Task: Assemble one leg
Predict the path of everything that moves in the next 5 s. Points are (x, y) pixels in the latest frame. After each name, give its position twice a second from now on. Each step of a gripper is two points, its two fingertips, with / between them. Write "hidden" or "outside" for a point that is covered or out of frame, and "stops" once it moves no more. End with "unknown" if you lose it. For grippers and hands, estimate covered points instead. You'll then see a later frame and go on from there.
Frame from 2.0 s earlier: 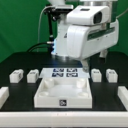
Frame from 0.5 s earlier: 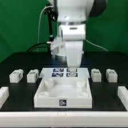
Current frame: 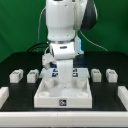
white square tabletop: (64, 92) (64, 92) (69, 92) (75, 95) (90, 100) (96, 101) stops
robot gripper: (65, 89)/(65, 78) (64, 86)/(64, 81) (64, 85)/(64, 82) (70, 88)/(70, 85) (84, 92)/(83, 89) (91, 95)/(90, 90) (91, 97)/(89, 88) (91, 98)/(89, 87) (94, 84)/(95, 74) (102, 70)/(112, 62) (105, 69)/(125, 64)

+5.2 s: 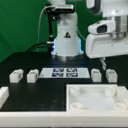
white table leg with tags: (112, 75) (112, 75) (112, 75) (112, 75) (112, 75) (112, 75) (112, 75) (112, 72) (110, 62) (108, 52) (106, 47)
robot gripper: (105, 70)/(127, 68) (106, 72)/(127, 71) (100, 69)/(125, 70) (102, 71)/(126, 72) (104, 74)/(127, 75) (102, 77)/(124, 78) (107, 77)/(119, 78) (107, 74)/(118, 74) (106, 63)/(117, 62) (104, 50)/(117, 48) (100, 41)/(115, 39)

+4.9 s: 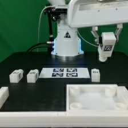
white table leg with tags: (106, 46) (105, 53) (114, 68) (115, 80) (120, 87) (122, 89) (121, 91) (122, 94) (121, 95) stops
robot gripper: (101, 41)/(116, 38) (97, 44)/(113, 43) (106, 60)/(123, 58) (108, 72)/(124, 70) (113, 78)/(127, 76) (115, 80)/(127, 78) (114, 82)/(127, 80) (114, 86)/(127, 84) (111, 88)/(127, 84) (107, 86)/(127, 82) (106, 79)/(127, 74)

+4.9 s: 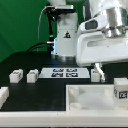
robot gripper: (107, 78)/(127, 74) (105, 82)/(127, 77) (111, 90)/(127, 86) (115, 90)/(127, 88) (113, 88)/(127, 91) (114, 87)/(127, 93) (110, 86)/(127, 96) (109, 86)/(127, 92) (107, 87)/(127, 89) (109, 87)/(127, 88) (113, 88)/(127, 87)

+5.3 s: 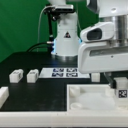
robot gripper: (115, 88)/(127, 87) (116, 87)/(125, 90) (117, 85)/(122, 92) (117, 86)/(123, 92) (116, 88)/(126, 91) (115, 89)/(127, 89) (117, 88)/(127, 93) (119, 86)/(127, 96) (117, 86)/(127, 97) (112, 89)/(127, 93) (108, 92)/(127, 91)

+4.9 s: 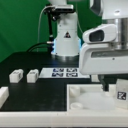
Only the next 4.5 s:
robot gripper: (107, 91)/(127, 90) (111, 91)/(127, 92) (113, 88)/(123, 95) (111, 88)/(124, 95) (108, 87)/(127, 95) (111, 87)/(127, 94) (114, 87)/(127, 93) (116, 87)/(127, 94) (119, 89)/(124, 98) (120, 86)/(127, 98)

